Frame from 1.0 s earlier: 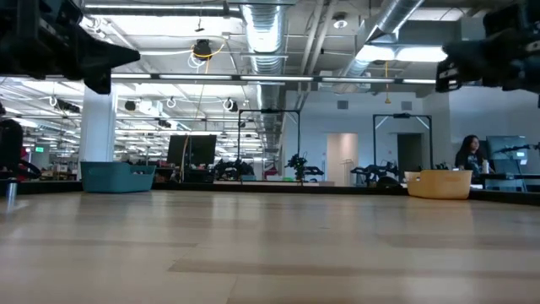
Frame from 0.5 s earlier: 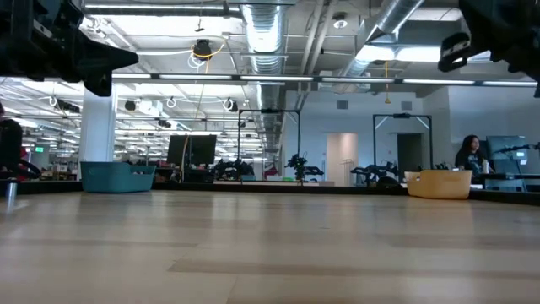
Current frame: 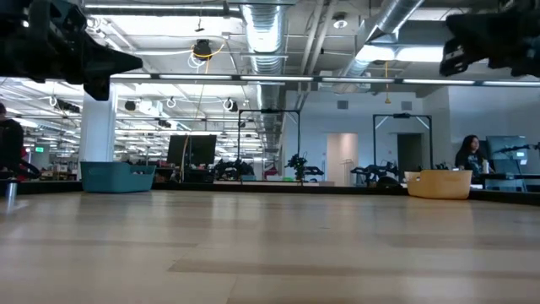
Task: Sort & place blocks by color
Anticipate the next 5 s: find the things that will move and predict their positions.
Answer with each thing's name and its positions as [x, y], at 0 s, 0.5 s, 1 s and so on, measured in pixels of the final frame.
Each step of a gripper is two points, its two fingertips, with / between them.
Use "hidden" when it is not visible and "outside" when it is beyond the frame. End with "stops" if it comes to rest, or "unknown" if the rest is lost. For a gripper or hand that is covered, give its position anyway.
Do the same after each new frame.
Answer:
robot's left gripper: [141, 67]/[141, 67] [140, 68]/[140, 68] [147, 80]/[147, 80] [145, 89]/[145, 89] stops
robot's right gripper: [456, 13]/[453, 15] [429, 76]/[428, 76] [417, 81]/[416, 82] [433, 95]/[432, 95] [434, 103]/[433, 104] stops

